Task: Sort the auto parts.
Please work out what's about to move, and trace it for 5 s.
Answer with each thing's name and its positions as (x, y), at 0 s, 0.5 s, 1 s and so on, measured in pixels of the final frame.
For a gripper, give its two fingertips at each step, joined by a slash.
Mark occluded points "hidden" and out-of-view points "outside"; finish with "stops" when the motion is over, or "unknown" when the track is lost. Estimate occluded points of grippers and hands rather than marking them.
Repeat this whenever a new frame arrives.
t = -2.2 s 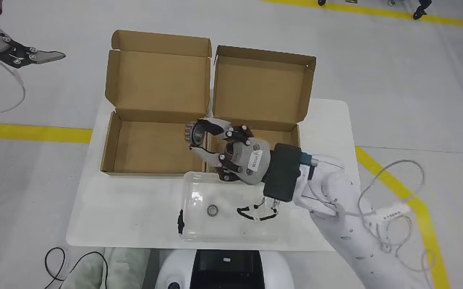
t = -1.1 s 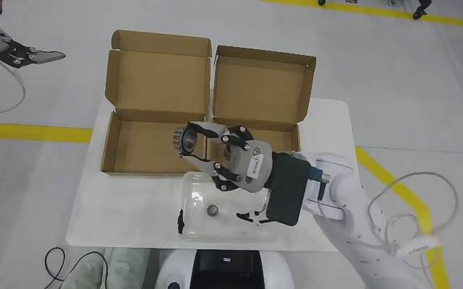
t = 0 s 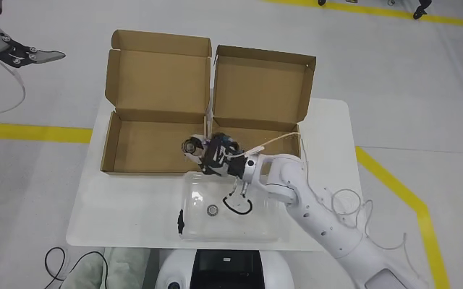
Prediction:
metal roller bearing: (189, 147) hidden hidden hidden hidden (180, 152) stops
robot's right gripper: (185, 154)/(189, 146) (173, 162)/(176, 154) (172, 158)/(175, 151) (174, 157)/(177, 150) (166, 157)/(172, 144) (153, 164)/(158, 148) (180, 199)/(183, 182) (203, 220)/(206, 201) (210, 223)/(213, 202) (209, 223)/(211, 202) (209, 210)/(210, 206)

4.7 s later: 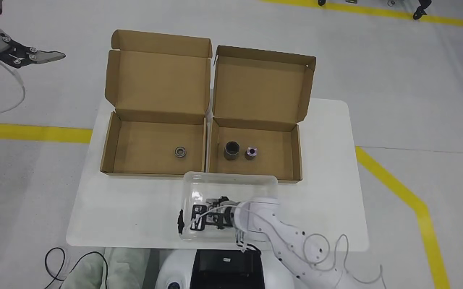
metal roller bearing: hidden hidden (197, 200) (191, 182) (194, 156) (196, 134) (186, 123) (177, 123) (182, 132) (186, 137) hidden
robot's right gripper: (209, 220)/(211, 203) (204, 209)/(204, 205) (193, 207)/(194, 203) (188, 188)/(190, 183) (188, 158)/(190, 153) (194, 142)/(196, 135) (180, 132)/(183, 124) (171, 130)/(174, 122) (178, 139)/(180, 133) (181, 146)/(183, 141) (175, 148)/(177, 144)

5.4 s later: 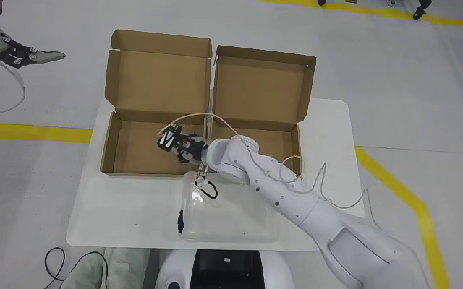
robot's right gripper: (173, 147)/(175, 143) (179, 145)/(181, 142) (177, 148)/(182, 140) (169, 150)/(179, 134) (148, 150)/(158, 130) (163, 161)/(174, 139) (203, 164)/(219, 142) (224, 177)/(259, 138) (269, 180)/(313, 150) (303, 194)/(353, 171) (313, 197)/(366, 177)

